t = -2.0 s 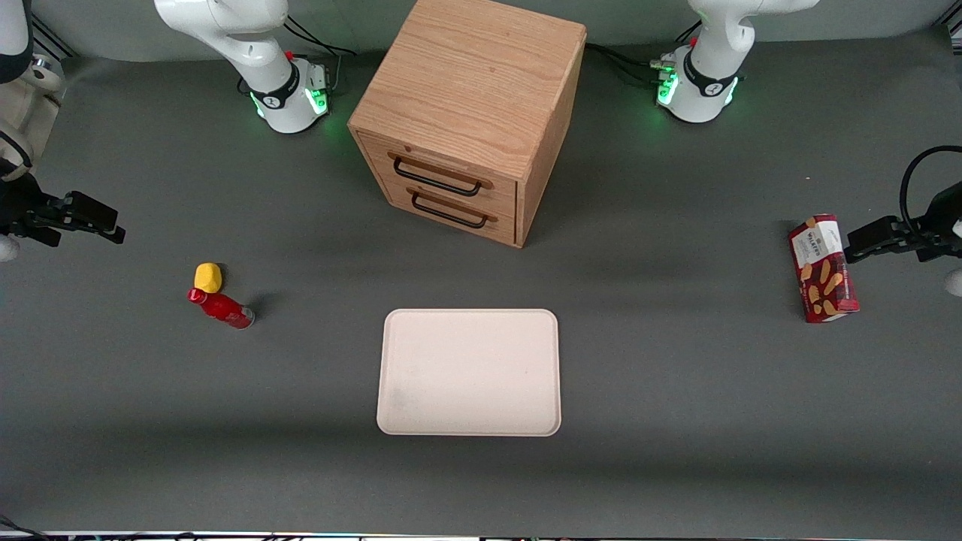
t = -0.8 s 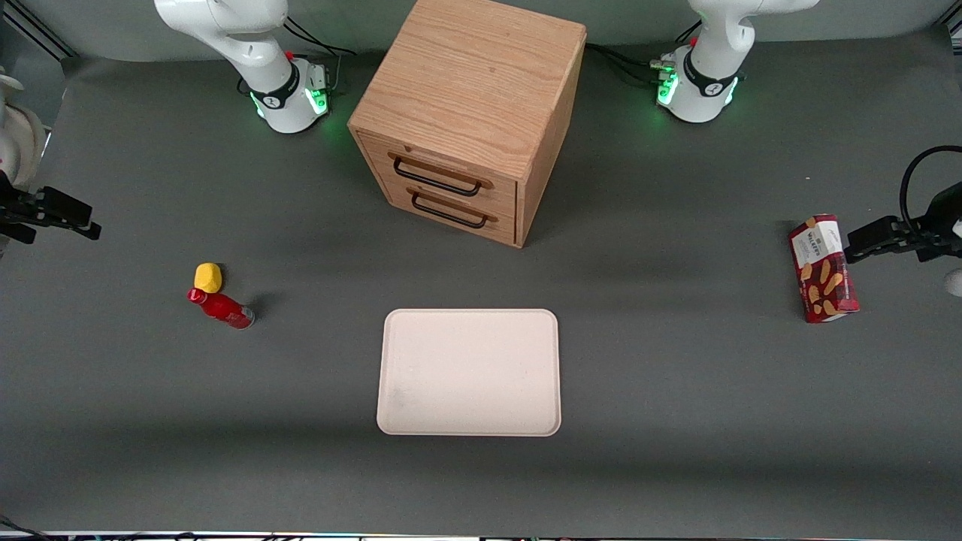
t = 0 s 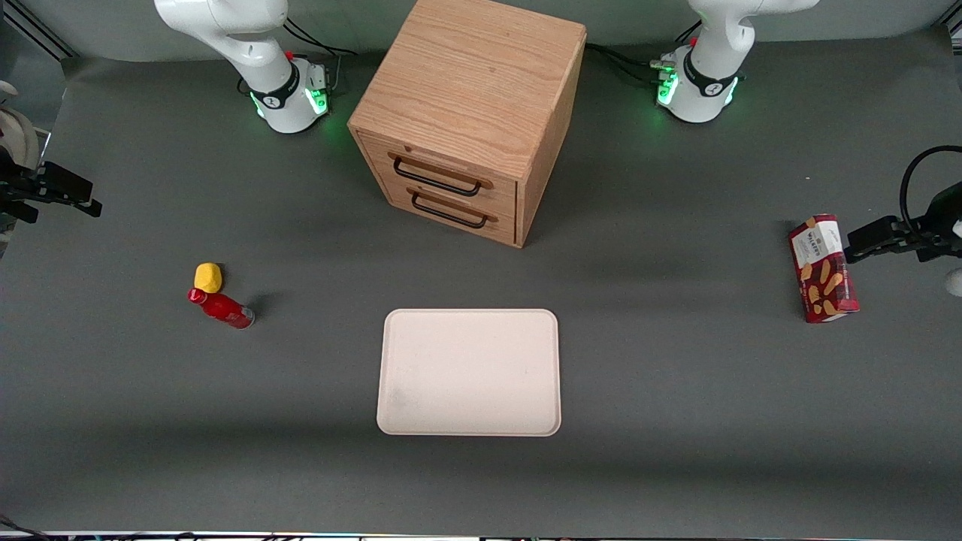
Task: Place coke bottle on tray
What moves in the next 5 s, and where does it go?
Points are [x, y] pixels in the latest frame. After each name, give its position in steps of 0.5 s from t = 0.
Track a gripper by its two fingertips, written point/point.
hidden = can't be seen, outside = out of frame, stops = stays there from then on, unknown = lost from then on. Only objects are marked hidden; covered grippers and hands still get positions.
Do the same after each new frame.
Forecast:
red coke bottle: [223, 308] [223, 308] [223, 308] [223, 308] [223, 308] [223, 308] [223, 308] [224, 308] [223, 307] [203, 298] [145, 276]
left gripper: [99, 210]/[92, 191] [101, 214]/[93, 194] [125, 233]/[119, 215] [161, 257]/[157, 241] [194, 277]/[191, 261] [212, 288]/[210, 274] [217, 293]/[216, 279] [215, 295]/[214, 282] [209, 294]/[209, 285] [186, 288]/[184, 278] [120, 266]/[116, 255]

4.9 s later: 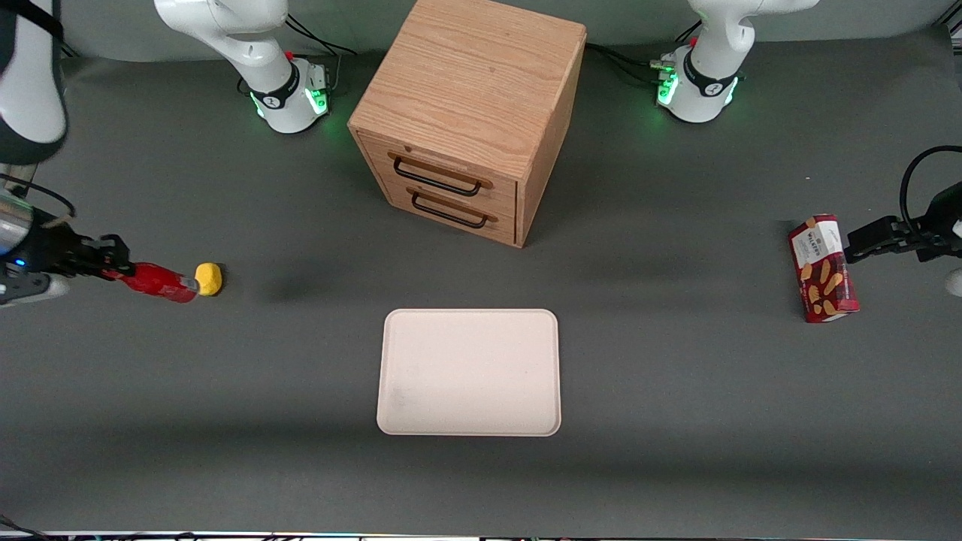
red coke bottle: [155, 281] [107, 256] [123, 257] [214, 268] [331, 277] [354, 296] [380, 345] [387, 355] [393, 364] [400, 374] [400, 374]
left gripper: [131, 272]/[128, 261] [79, 243]/[73, 231] [98, 244]/[94, 232] [198, 256]/[198, 244] [326, 264]/[333, 252] [350, 283]/[357, 271] [380, 333]/[386, 324] [388, 347]/[393, 337] [395, 360]/[400, 350] [403, 374]/[407, 363] [406, 378]/[416, 363]

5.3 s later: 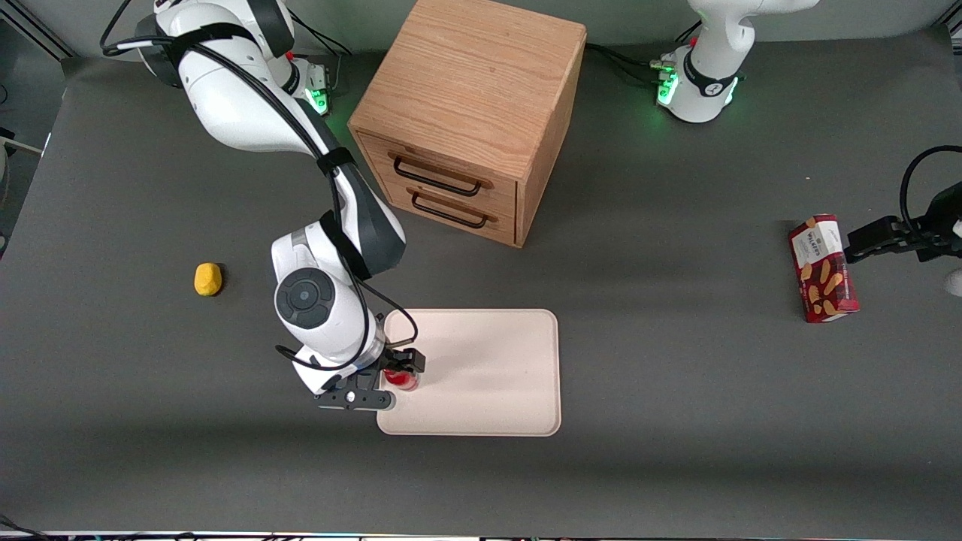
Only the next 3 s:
left gripper: [409, 380]/[422, 362] [357, 330]/[367, 310] [305, 279]/[313, 259] [225, 248]/[225, 227] [169, 238]/[164, 219] [151, 237]/[146, 217] [135, 236]/[129, 216]

